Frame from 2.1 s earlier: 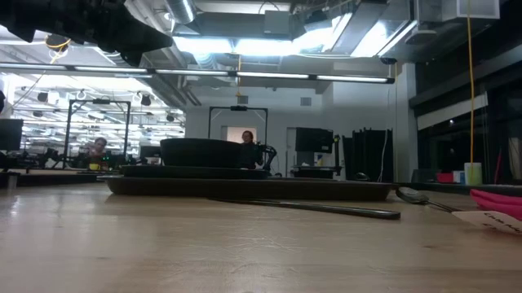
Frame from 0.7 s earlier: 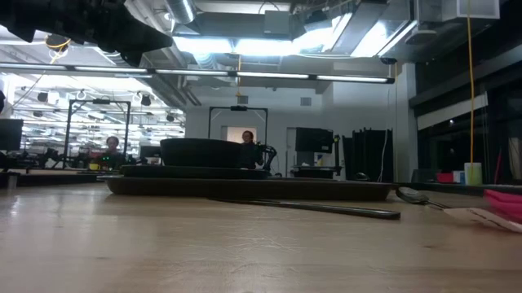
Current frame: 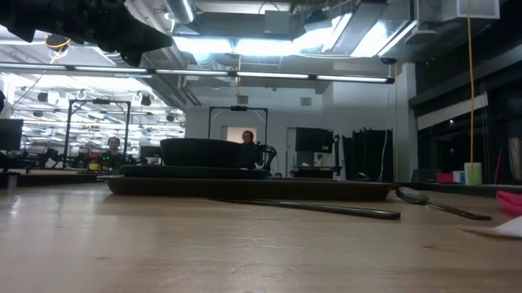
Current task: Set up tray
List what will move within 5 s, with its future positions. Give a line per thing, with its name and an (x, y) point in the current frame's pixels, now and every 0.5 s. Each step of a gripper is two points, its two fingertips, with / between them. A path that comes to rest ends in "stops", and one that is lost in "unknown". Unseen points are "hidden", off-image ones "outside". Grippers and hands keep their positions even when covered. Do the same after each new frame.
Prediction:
red cloth napkin with white label: (515, 209) (512, 210) (490, 133) (455, 92) (411, 76) (368, 60) (335, 67) (305, 79) (298, 103) (297, 124) (300, 139)
metal spoon: (436, 204) (436, 204) (424, 202) (418, 201) (416, 201) stops
robot's right gripper: outside outside outside outside outside outside outside (321, 20)/(321, 20) (303, 64)/(303, 64) (303, 75)/(303, 75) (304, 107)/(304, 107)

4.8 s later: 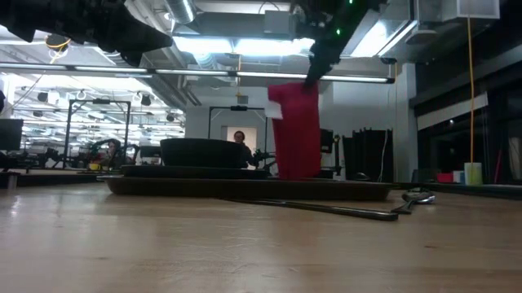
red cloth napkin with white label: (296, 130) (306, 152) (294, 133) (298, 140) (303, 146) (306, 154) (306, 161) (309, 164) (314, 165) (319, 170) (323, 178)
robot's right gripper: (305, 90)/(305, 90) (314, 126)/(314, 126) (303, 90)/(304, 90) (305, 96)/(305, 96) (315, 119)/(315, 119) (313, 129)/(314, 129) (315, 150)/(316, 150) (325, 154)/(326, 154) (326, 156)/(327, 155) (329, 157)/(330, 156) (342, 160)/(341, 160)

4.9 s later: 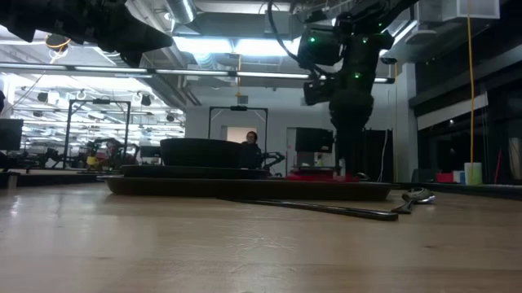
robot's left gripper: (170, 42)/(169, 42) (170, 42)/(170, 42) (170, 42)/(169, 42) (170, 42)/(169, 42) (169, 42)/(169, 42) (160, 68)/(160, 68) (125, 93)/(125, 93) (95, 105)/(95, 104) (73, 109)/(72, 108) (35, 121)/(26, 115) outside
robot's right gripper: (338, 159)/(338, 159) (329, 152)/(328, 151) (326, 115)/(326, 116) (326, 97)/(326, 97) (312, 60)/(312, 60) (289, 99)/(289, 98) (289, 121)/(289, 120) (288, 120)/(288, 120) (280, 107)/(280, 108) (277, 103)/(277, 104) (277, 103)/(277, 104)

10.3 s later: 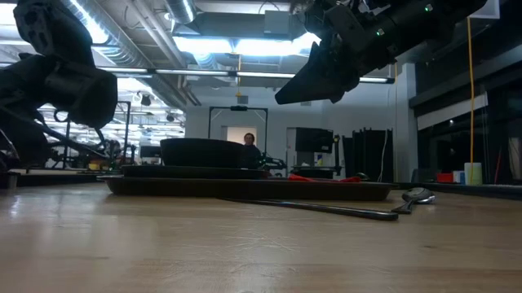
robot's left gripper: outside outside outside (109, 180)/(109, 180) (96, 181)/(95, 181) (93, 150)/(93, 150) (71, 152)/(71, 152) (137, 138)/(137, 138) (154, 88)/(154, 88) (111, 84)/(111, 84) (41, 82)/(41, 82)

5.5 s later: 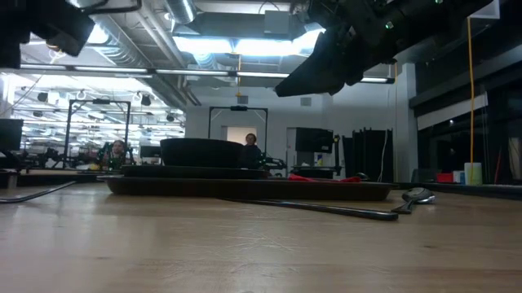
metal fork: (23, 198) (23, 198) (23, 198) (23, 198) (23, 198) (23, 198) (25, 199) (46, 184) (65, 154) (124, 99) (179, 57)
robot's left gripper: outside outside outside outside outside outside outside (22, 188)/(22, 188) (92, 140)/(92, 140) (174, 50)/(174, 50) (203, 12)/(203, 12)
robot's right gripper: (275, 91)/(275, 92) (275, 91)/(275, 92) (275, 91)/(275, 92) (275, 90)/(275, 92) (275, 90)/(275, 91) (276, 89)/(275, 91) (275, 89)/(275, 90) (275, 89)/(275, 90) (275, 89)/(275, 90) (270, 79)/(270, 81) (252, 21)/(253, 23)

